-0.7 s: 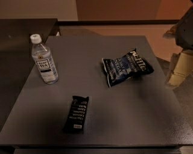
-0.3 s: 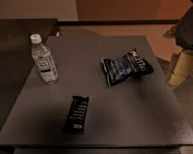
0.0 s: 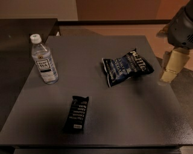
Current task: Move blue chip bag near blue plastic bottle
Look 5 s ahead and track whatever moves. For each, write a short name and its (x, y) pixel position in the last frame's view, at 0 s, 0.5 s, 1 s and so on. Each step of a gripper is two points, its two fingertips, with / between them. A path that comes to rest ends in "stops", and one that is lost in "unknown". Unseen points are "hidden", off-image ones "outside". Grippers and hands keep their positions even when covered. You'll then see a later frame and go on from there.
blue chip bag: (126, 68) (126, 68) (126, 68) (126, 68) (126, 68) (125, 70) (118, 67) (108, 64) (96, 65) (87, 65) (85, 65)
robot gripper: (163, 83)/(158, 35) (149, 76)/(145, 34) (141, 74)/(138, 36) (139, 76)/(135, 40) (137, 78)/(133, 46) (133, 77)/(129, 55) (125, 70)/(123, 56) (115, 65)/(114, 54) (103, 66)/(102, 54) (94, 66)/(93, 55) (92, 66)/(91, 54)

